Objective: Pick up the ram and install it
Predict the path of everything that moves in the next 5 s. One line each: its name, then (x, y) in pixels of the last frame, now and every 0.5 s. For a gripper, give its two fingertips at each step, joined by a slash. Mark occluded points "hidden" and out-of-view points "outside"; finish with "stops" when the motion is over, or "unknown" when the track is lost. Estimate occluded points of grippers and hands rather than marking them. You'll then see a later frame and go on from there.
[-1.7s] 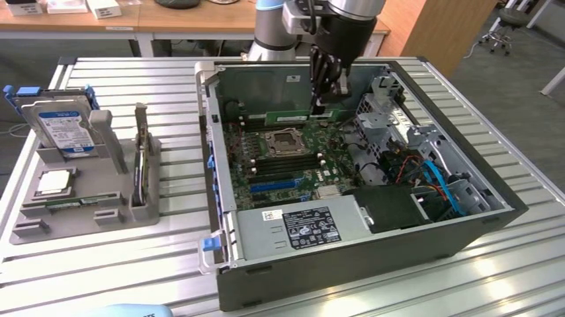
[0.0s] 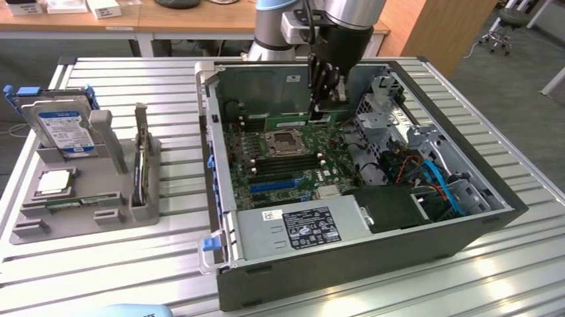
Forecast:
green RAM stick: (302, 121) (301, 123) (300, 125) (300, 128) (300, 130) (299, 132) (299, 133) stops
black robot gripper: (316, 119)/(315, 115) (315, 121)/(314, 118) (314, 124)/(314, 120) (314, 126)/(313, 122) (314, 128)/(313, 124) (313, 130)/(312, 126) (313, 131)/(312, 127) stops

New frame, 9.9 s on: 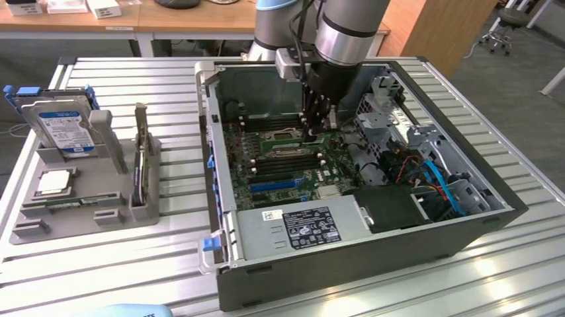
green RAM stick: (295, 144) (295, 144) (295, 145) (294, 146) (294, 147) (294, 149) (294, 150) (294, 152) stops

